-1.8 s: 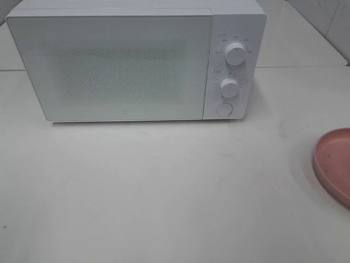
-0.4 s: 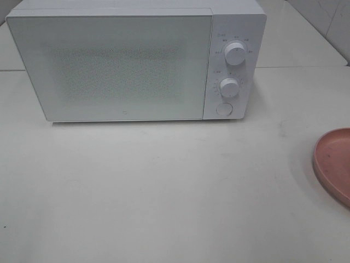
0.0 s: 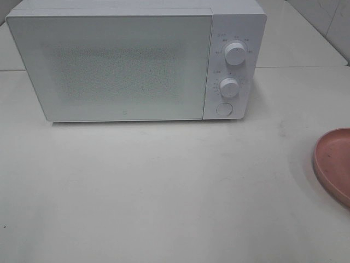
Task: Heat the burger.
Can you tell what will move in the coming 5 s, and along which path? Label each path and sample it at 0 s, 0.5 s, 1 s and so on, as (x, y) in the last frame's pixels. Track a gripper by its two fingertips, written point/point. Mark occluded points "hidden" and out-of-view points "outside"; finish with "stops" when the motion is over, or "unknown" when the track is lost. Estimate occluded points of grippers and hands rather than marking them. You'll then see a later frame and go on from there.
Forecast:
black robot gripper: outside outside (323, 65)/(327, 56) (310, 85)/(308, 67) (274, 114)/(278, 88) (233, 149)/(242, 117) (229, 150)/(240, 120) (234, 143)/(241, 117) (246, 133)/(247, 111) (253, 147)/(255, 123) (249, 149)/(249, 144)

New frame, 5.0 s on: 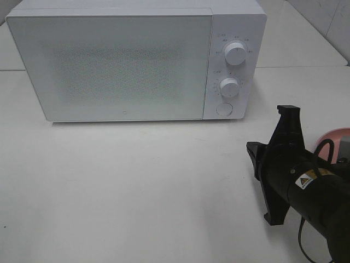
white microwave door: (117, 68) (117, 68) (117, 68) (117, 68) (117, 68) (117, 68) (117, 68) (117, 68) (114, 76) (94, 98) (68, 114)
black robot gripper: (249, 149)/(249, 144) (238, 139)/(238, 135) (229, 129)/(228, 125) (228, 118)/(227, 115) (226, 116)/(225, 113) (223, 113)/(223, 111) (221, 112)/(221, 109) stops

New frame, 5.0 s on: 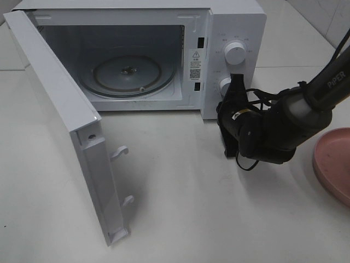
black robot gripper: (220, 109)/(220, 106) (224, 108)/(224, 105) (223, 120)/(224, 118) (223, 133)/(225, 130) (246, 154)/(250, 150) (285, 181)/(291, 176) (315, 195)/(327, 189) (326, 184)/(349, 177) (318, 164)/(349, 158) (310, 171)/(349, 161) (307, 180)/(348, 167)

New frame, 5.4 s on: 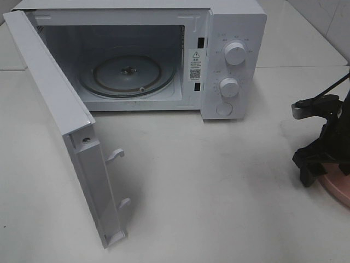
pink plate: (349, 170) (349, 170) (349, 170) (349, 168) (349, 166) (349, 164) hidden (349, 165) (345, 163) (322, 167) (291, 171)
burger: hidden hidden hidden hidden hidden hidden hidden hidden (349, 138) (333, 136) (299, 131)
black robot gripper: (307, 185)/(347, 174) (310, 186)/(345, 176) (318, 183)/(331, 179) (327, 182)/(334, 179) (333, 181)/(337, 178) (337, 182)/(340, 179) (342, 190)/(345, 185) (349, 197)/(349, 190) (348, 194)/(349, 185) (341, 176)/(344, 166) (320, 163)/(321, 152)

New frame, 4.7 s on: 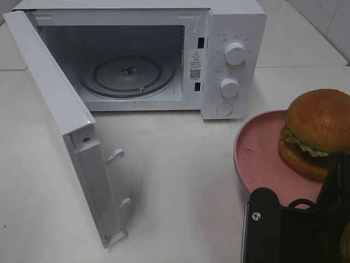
pink plate: (309, 169) (278, 172) (245, 180) (227, 169) (219, 148) (205, 139) (183, 134) (159, 122) (139, 112) (126, 103) (118, 92)
burger: (321, 134) (283, 131) (243, 134) (222, 126) (213, 109) (198, 102) (176, 100) (156, 90) (137, 82) (123, 75) (116, 65)
black robot gripper: (338, 165)/(341, 155) (307, 164)/(308, 153) (275, 171)/(276, 160) (259, 156)/(259, 146) (253, 132)/(253, 122) (241, 116)/(241, 106) (218, 105)/(217, 95) (193, 91)/(193, 82) (169, 79)/(168, 70) (149, 69)/(148, 61) (135, 61)/(134, 53)

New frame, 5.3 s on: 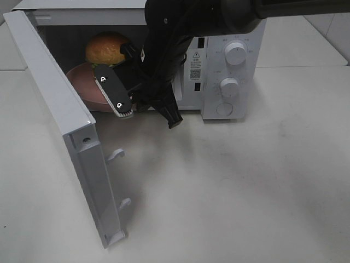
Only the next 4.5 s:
pink plate: (113, 85) (110, 79) (119, 76) stops
burger: (111, 59) (112, 55) (120, 53) stops
black robot gripper: (127, 56)/(126, 48) (124, 51)/(123, 44) (129, 50)/(129, 43) (131, 63)/(128, 37) (134, 89)/(130, 39) (147, 112)/(141, 41) (163, 126)/(162, 45) (180, 138)/(185, 49) (202, 146)/(220, 79) (261, 180)/(275, 141)

